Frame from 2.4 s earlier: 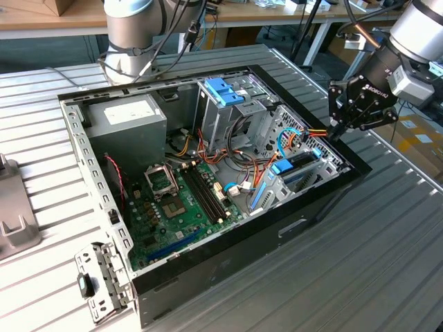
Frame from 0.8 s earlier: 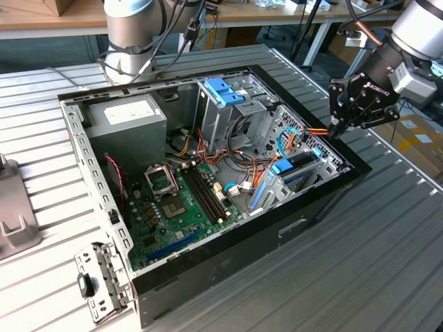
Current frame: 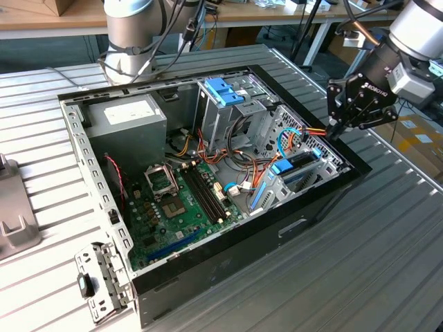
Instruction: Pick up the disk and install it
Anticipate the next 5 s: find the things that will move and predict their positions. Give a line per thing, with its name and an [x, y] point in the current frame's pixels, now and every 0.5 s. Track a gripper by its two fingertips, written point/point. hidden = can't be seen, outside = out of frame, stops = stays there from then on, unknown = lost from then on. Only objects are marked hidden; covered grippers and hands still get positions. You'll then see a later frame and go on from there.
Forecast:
multicolored power cable with black connector: [310, 133] [309, 133] [308, 133] [307, 133] [306, 134] [305, 134] [305, 135] [304, 135] [302, 136] stops
gripper: [330, 133]/[334, 134] [329, 133]/[333, 135] [328, 133]/[332, 135] [327, 134]/[331, 135] [326, 134]/[330, 136] [325, 135]/[329, 136] [325, 135]/[328, 136] [324, 135]/[327, 137] [322, 136]/[326, 137] stops

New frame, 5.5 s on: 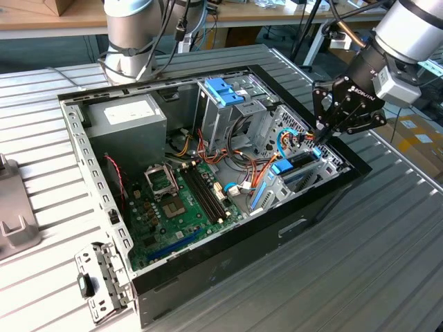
gripper: [317, 138]/[321, 139] [316, 138]/[319, 140] [313, 139]/[317, 141] [312, 140]/[315, 141] stops

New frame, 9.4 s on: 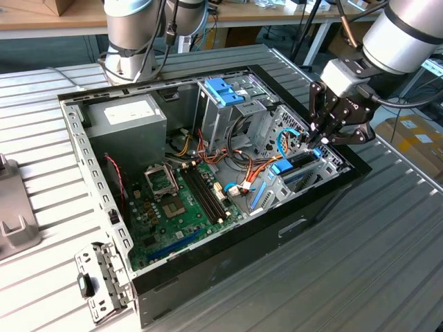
gripper: [313, 141]/[316, 144] [313, 142]/[315, 144] [313, 142]/[315, 145] [312, 143]/[315, 146] [311, 144]/[313, 147] [310, 146]/[312, 149] [309, 147]/[311, 150] [308, 148]/[310, 151] [307, 149]/[309, 152] stops

